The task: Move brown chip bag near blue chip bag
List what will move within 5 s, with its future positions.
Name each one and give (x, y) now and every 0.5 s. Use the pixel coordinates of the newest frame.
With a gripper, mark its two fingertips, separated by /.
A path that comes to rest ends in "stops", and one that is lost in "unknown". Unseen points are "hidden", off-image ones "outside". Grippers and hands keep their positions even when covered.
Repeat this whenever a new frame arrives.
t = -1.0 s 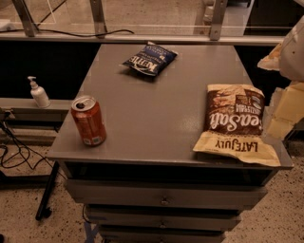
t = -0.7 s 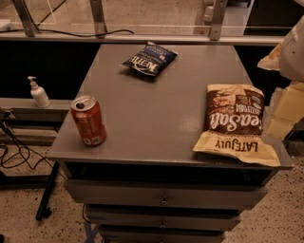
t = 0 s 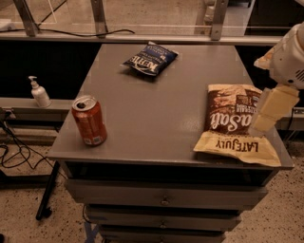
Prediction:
brown chip bag: (236, 124) (236, 124) (236, 124) (236, 123) (237, 119) (243, 107) (250, 95) (244, 92) (226, 81) (198, 71) (180, 63)
robot gripper: (254, 133)/(256, 64) (246, 135)/(255, 79) (243, 140)/(254, 92) (241, 140)/(252, 99) (240, 134)/(251, 101) (247, 118)/(255, 96) (254, 102)/(258, 90) (248, 98)/(252, 87) (229, 86)/(233, 76) (202, 75)/(206, 66) (183, 65)/(186, 56)

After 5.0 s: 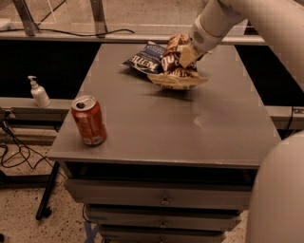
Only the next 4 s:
brown chip bag: (180, 63) (170, 61) (162, 60) (161, 60) (161, 61) (162, 61) stops
blue chip bag: (150, 59) (144, 57) (138, 56) stops
robot gripper: (183, 65)/(186, 56) (172, 63)/(175, 55) (164, 64)/(167, 55) (163, 64)/(166, 55) (161, 65)/(166, 52) (161, 68)/(168, 47) (164, 68)/(176, 39) (195, 66)/(212, 34) (226, 65)/(248, 28)

